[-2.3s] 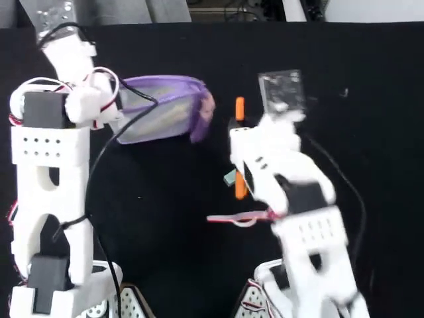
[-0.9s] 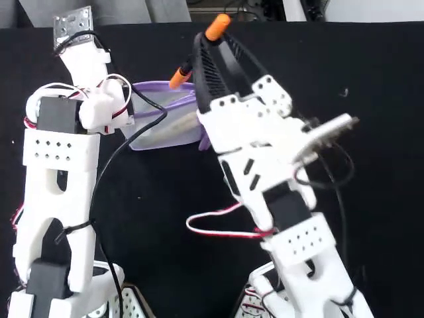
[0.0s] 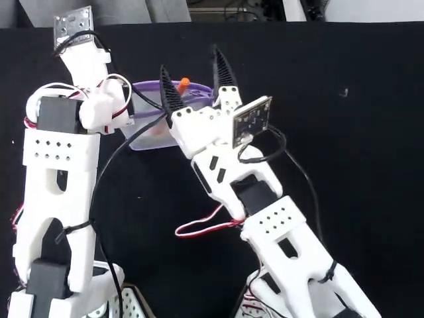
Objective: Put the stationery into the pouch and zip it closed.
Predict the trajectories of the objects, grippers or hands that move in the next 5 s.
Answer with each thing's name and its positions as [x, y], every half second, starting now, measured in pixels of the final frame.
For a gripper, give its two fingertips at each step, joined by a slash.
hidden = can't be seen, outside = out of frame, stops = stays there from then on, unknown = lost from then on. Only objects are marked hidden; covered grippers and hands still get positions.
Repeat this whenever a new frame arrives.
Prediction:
purple mesh zipper pouch: [166, 115] [144, 101] [136, 102] [128, 102] [119, 102] [119, 102] [119, 102] [131, 104] [179, 112] stops
orange and black pen: [170, 107] [144, 107] [138, 106] [133, 105] [127, 104] [127, 104] [127, 104] [138, 107] [180, 117] stops
mint green eraser: hidden [240, 174] [240, 174] [240, 174] [240, 174] [238, 172] [236, 170] [240, 162] [264, 124] [260, 61] [204, 31]
left gripper: [130, 113]/[134, 115] [101, 104]/[105, 107] [95, 107]/[99, 110] [90, 111]/[94, 113] [85, 114]/[89, 117] [85, 114]/[89, 117] [85, 114]/[89, 117] [95, 114]/[99, 117] [138, 117]/[142, 120] [138, 118]/[142, 120] [134, 117]/[138, 120]
right gripper: [162, 65]/[215, 45] [220, 46]/[290, 33] [226, 83]/[282, 77] [232, 121]/[273, 121] [238, 158]/[265, 166] [235, 159]/[257, 166] [231, 161]/[249, 166] [234, 155]/[248, 159] [259, 116]/[272, 120] [253, 55]/[269, 58] [194, 33]/[213, 33]

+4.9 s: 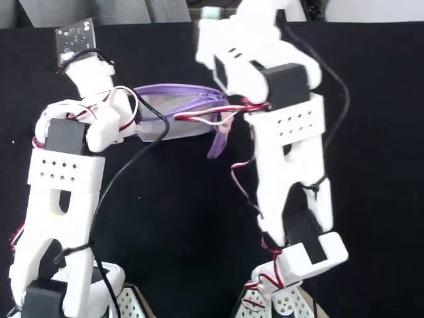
purple mesh zipper pouch: [178, 113] [174, 111] [174, 111] [174, 109] [174, 107] [171, 107] [163, 106] stops
orange and black pen: [179, 118] [176, 117] [176, 117] hidden hidden [177, 114] [171, 113] stops
mint green eraser: [211, 26] [177, 50] [175, 53] [171, 64] [168, 93] [166, 122] [161, 122] stops
left gripper: [135, 117]/[139, 120] [131, 117]/[135, 119] [131, 117]/[135, 119] [131, 117]/[135, 119] [132, 117]/[136, 119] [132, 116]/[136, 119] [124, 116]/[128, 119] stops
right gripper: [201, 29]/[220, 29] [164, 48]/[185, 47] [164, 48]/[187, 44] [161, 60]/[182, 56] [156, 71]/[189, 57] [169, 71]/[220, 47] [224, 68]/[276, 49] [201, 113]/[241, 91] [198, 109]/[237, 87] [200, 107]/[217, 95] [201, 98]/[213, 89]

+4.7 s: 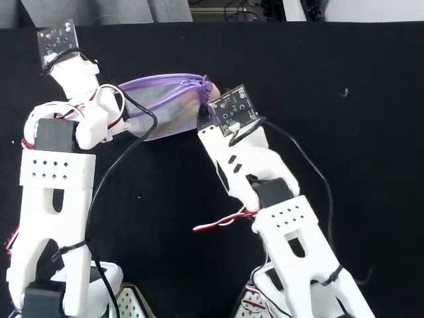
purple mesh zipper pouch: [163, 106] [162, 103] [159, 101] [162, 104] [164, 108] [165, 114] [164, 115] [149, 116] [125, 130] [122, 134] [131, 127]
mint green eraser: [161, 122] [160, 119] [158, 117] [160, 120] [161, 122] [157, 114] [154, 107] [154, 105] hidden hidden hidden
left gripper: [124, 116]/[128, 119] [123, 115]/[127, 118] [123, 115]/[127, 118] [123, 116]/[127, 118] [124, 116]/[128, 119] [90, 85]/[120, 78] [91, 94]/[135, 90] [127, 141]/[166, 149] [137, 158]/[174, 170] [135, 161]/[166, 174] [116, 154]/[148, 158]
right gripper: [202, 105]/[213, 95] [201, 93]/[212, 85] [197, 89]/[208, 82] [202, 98]/[213, 90] [207, 107]/[219, 97] [210, 110]/[221, 100] [209, 105]/[220, 96] [187, 108]/[198, 96] [152, 125]/[162, 111] [138, 141]/[149, 126] [154, 134]/[164, 119]

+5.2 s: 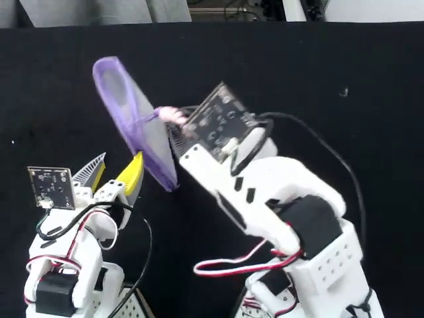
purple mesh zipper pouch: [136, 124] [139, 121] [141, 118] [141, 115] [144, 112] [145, 109] [150, 112] [154, 116] [158, 120] [157, 124] [156, 126]
left gripper: [106, 152]/[142, 152] [123, 146]/[158, 148] [139, 140]/[175, 144] [131, 133]/[157, 134] [115, 135]/[143, 134] [114, 123]/[143, 122] [123, 124]/[146, 125] [134, 131]/[150, 133] [142, 137]/[152, 141] [141, 142]/[151, 148] [140, 146]/[150, 151]
right gripper: [168, 123]/[178, 109] [173, 123]/[183, 109] [179, 122]/[189, 109] [176, 124]/[186, 111] [175, 125]/[185, 112] [175, 125]/[185, 112] [175, 124]/[185, 112] [174, 124]/[184, 111] [176, 122]/[186, 109] [182, 117]/[193, 103] [192, 100]/[203, 87]

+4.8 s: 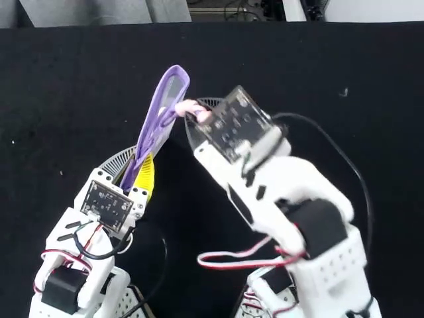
purple mesh zipper pouch: [156, 126] [156, 126] [155, 125] [166, 120] [195, 111] [220, 123] [207, 139] [195, 156] stops
orange and black pen: hidden hidden hidden hidden hidden [226, 127] [215, 143] [204, 160] stops
mint green eraser: hidden hidden hidden hidden [190, 114] [214, 123] [202, 139] [191, 156] stops
left gripper: [140, 146]/[150, 152] [140, 145]/[149, 151] [139, 145]/[148, 150] [137, 146]/[154, 153] [132, 149]/[166, 160] [127, 153]/[163, 165] [131, 157]/[160, 167] [134, 162]/[156, 169] [103, 157]/[107, 158] [85, 173]/[90, 173] [95, 188]/[99, 188]
right gripper: [186, 113]/[197, 99] [195, 78]/[205, 67] [198, 45]/[207, 36] [216, 23]/[225, 15] [241, 17]/[250, 10] [241, 48]/[251, 42] [224, 76]/[242, 68] [208, 103]/[232, 94] [246, 89]/[291, 73] [293, 134]/[321, 125] [276, 180]/[296, 172]

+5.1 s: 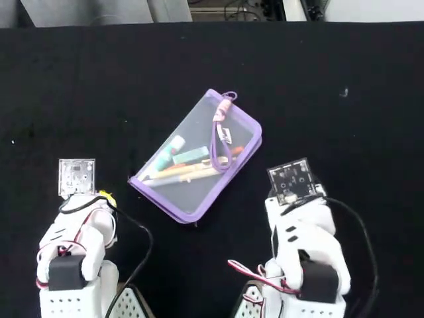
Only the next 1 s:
left gripper: [97, 191]/[101, 191] [101, 193]/[105, 193] [104, 195]/[108, 195]
right gripper: [273, 189]/[291, 182] [273, 197]/[288, 192] [273, 206]/[284, 202]

